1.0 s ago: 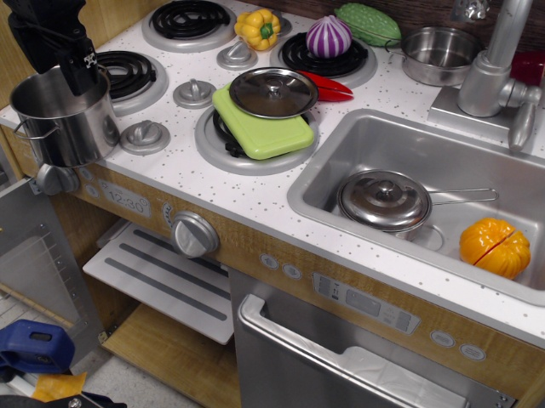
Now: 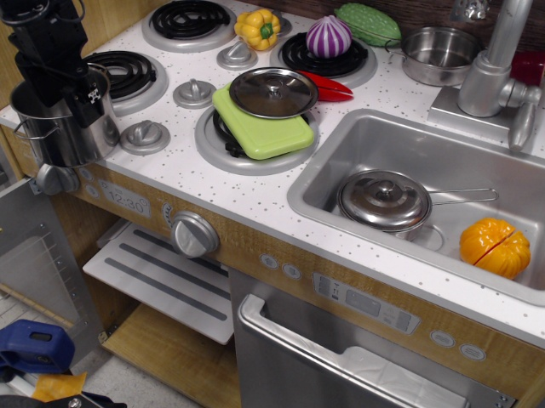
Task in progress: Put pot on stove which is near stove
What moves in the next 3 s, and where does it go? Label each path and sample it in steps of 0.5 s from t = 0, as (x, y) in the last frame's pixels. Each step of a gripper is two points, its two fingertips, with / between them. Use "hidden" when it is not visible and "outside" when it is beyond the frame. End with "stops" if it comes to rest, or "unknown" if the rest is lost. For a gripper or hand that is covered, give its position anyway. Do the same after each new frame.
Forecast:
tall steel pot: (66, 116) (66, 116) (66, 116) (59, 105) (49, 87) (75, 64) (95, 44)
black robot gripper: (92, 122)/(54, 102) (94, 133)/(57, 113) (92, 141)/(59, 122) (80, 131)/(67, 123) (66, 110)/(62, 105) (87, 89)/(82, 85) (103, 70)/(98, 65)

